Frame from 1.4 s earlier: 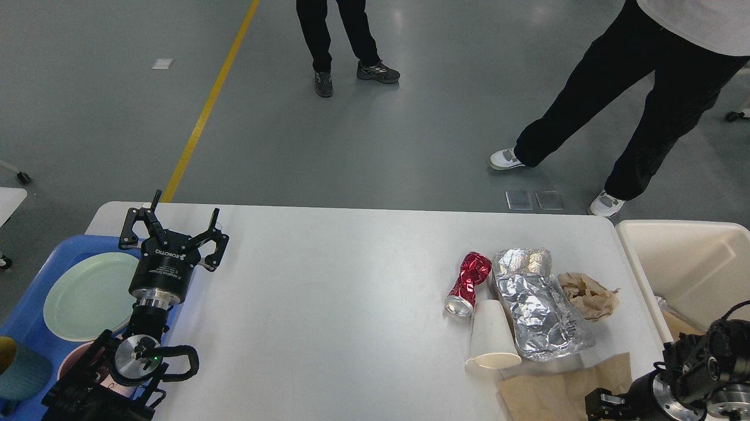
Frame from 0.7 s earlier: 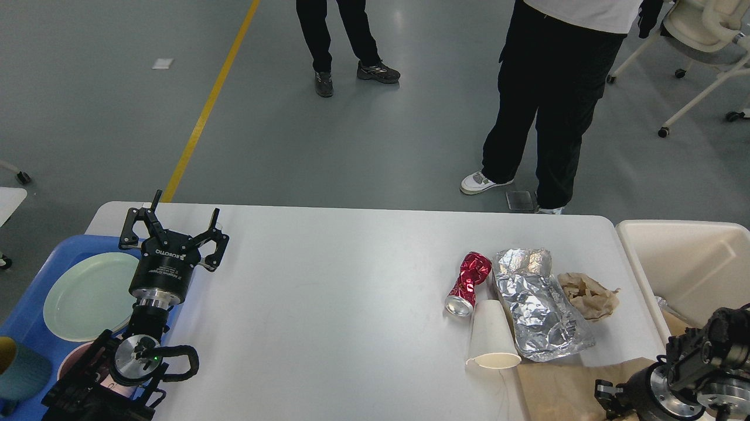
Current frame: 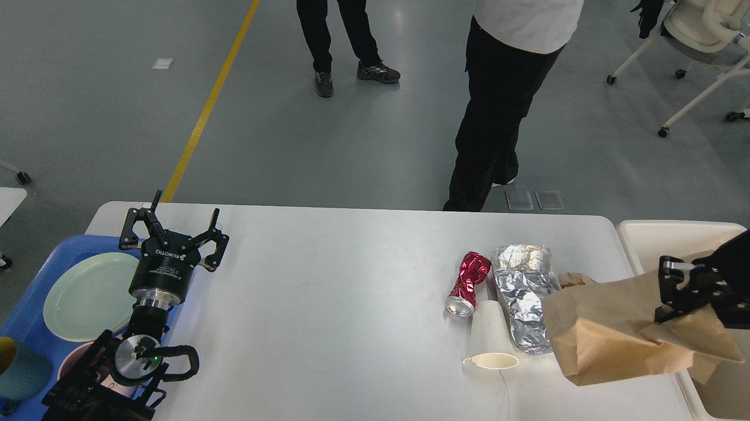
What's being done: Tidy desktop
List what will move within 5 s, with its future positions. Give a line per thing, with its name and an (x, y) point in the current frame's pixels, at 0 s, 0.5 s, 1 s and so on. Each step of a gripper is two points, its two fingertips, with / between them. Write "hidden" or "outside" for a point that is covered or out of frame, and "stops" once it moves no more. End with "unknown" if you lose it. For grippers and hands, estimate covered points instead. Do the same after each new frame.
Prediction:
brown paper bag: (633, 330) (676, 321) (719, 313) (728, 328) (716, 343) (715, 346) (712, 365) (717, 378) stops
robot's right gripper: (656, 329)/(656, 329) (699, 266)/(699, 266) outside outside (731, 369)/(731, 369) (715, 345)/outside (714, 338)/outside (700, 288)/outside (625, 256)/(694, 268) (568, 266)/(644, 275) (553, 298)/(618, 313)

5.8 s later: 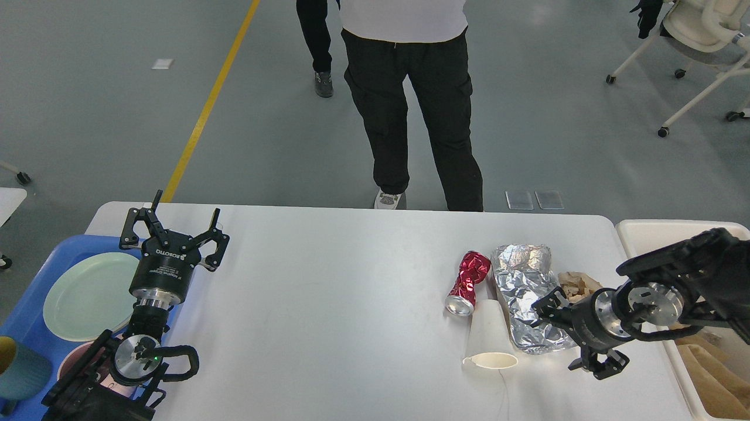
silver foil tray: (537, 299) (531, 300) (525, 296) (522, 269) (544, 228) (615, 238) (726, 279) (710, 319) (700, 336) (687, 346) (687, 349)
crushed red can: (468, 284) (466, 284) (460, 283) (452, 281) stops
robot's right gripper: (533, 327)/(567, 365) (547, 354)/(552, 359) (549, 351)/(549, 351) (538, 323)/(538, 323) (601, 265)/(601, 265) (701, 287)/(701, 287) outside outside (719, 362)/outside (719, 356)/outside (698, 271)/outside

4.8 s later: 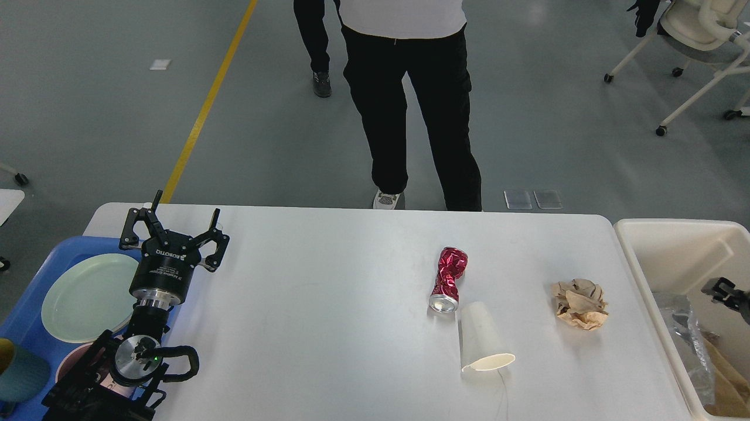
crumpled brown paper ball: (582, 305) (582, 305) (582, 305) (582, 305) (582, 305) (582, 305) (582, 305) (582, 306) (590, 306) (608, 297) (638, 274)
robot's right gripper: (721, 304)/outside (639, 230)/(706, 239) (609, 216)/(688, 223) (622, 240)/(698, 254) (593, 267)/(647, 285) (564, 291)/(610, 308) (571, 302)/(606, 318) (574, 316)/(574, 316) (583, 322)/(583, 322) (612, 305)/(612, 305) (628, 281)/(628, 281)

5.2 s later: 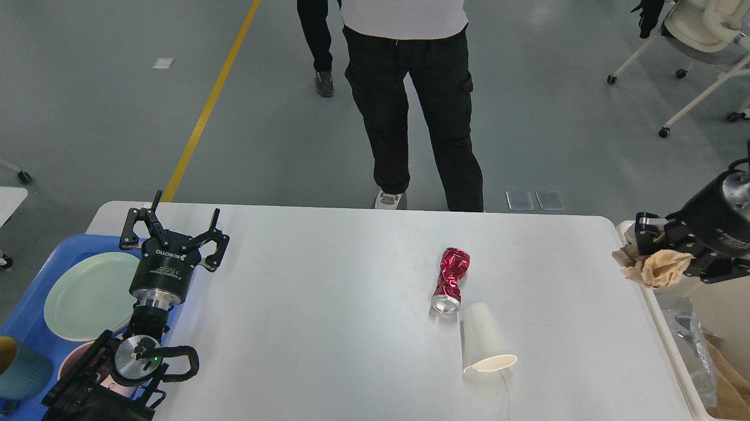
silver foil tray: (687, 349) (687, 349) (687, 349) (687, 349) (687, 349) (689, 350) (696, 370) stops
crumpled brown paper ball: (653, 262) hidden hidden hidden (717, 357) (715, 374) hidden hidden hidden hidden hidden
robot's right gripper: (643, 275)/(643, 275) outside outside (735, 354)/(735, 354) (709, 339)/outside (714, 342)/outside (709, 297)/outside (625, 213)/(691, 220) (570, 184)/(649, 187) (532, 207)/(607, 212) (469, 271)/(526, 276)

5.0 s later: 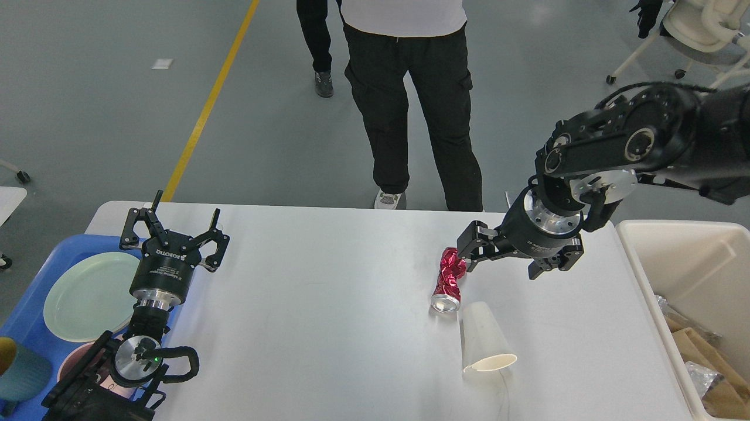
white paper cup: (485, 339) (485, 339) (485, 339) (488, 340) (490, 340) (494, 335) (557, 259) (652, 268) (732, 316) (724, 364) (721, 363)
robot's right gripper: (470, 268)/(528, 274) (461, 319)/(509, 325) (463, 332)/(509, 335) (479, 340)/(493, 341) (485, 343)/(485, 343) (487, 338)/(487, 338) (538, 258)/(538, 258) (637, 259)/(637, 259) (741, 312)/(741, 312) (732, 358)/(732, 358) (710, 351)/outside

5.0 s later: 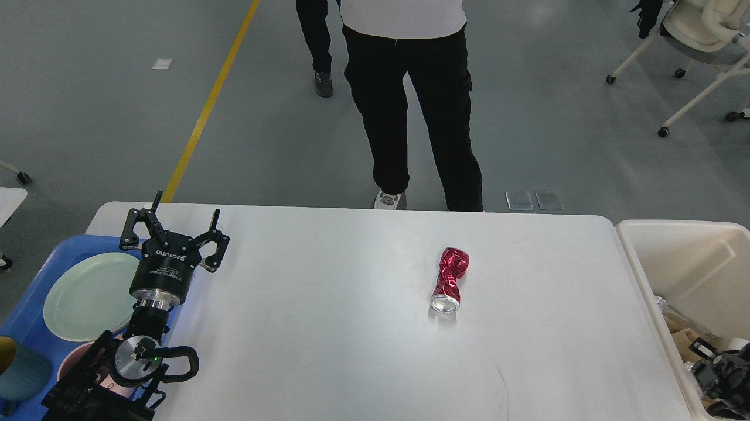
white paper cup: (721, 363) (701, 365) (695, 359) (689, 353) (684, 349) (684, 349) (684, 349) hidden hidden hidden hidden
crushed red can: (450, 281) (450, 281) (450, 281) (450, 281) (450, 281) (450, 281) (450, 281) (450, 281) (452, 281) (460, 282) (465, 285)
robot's right gripper: (709, 351)/outside (706, 346)/outside (656, 266)/(713, 287) (567, 216)/(635, 224) (590, 195)/(668, 209) (574, 200)/(652, 209) (493, 245)/(548, 255) (431, 277)/(474, 288) (439, 286)/(480, 299) (457, 295)/(457, 295) (460, 295)/(460, 295)

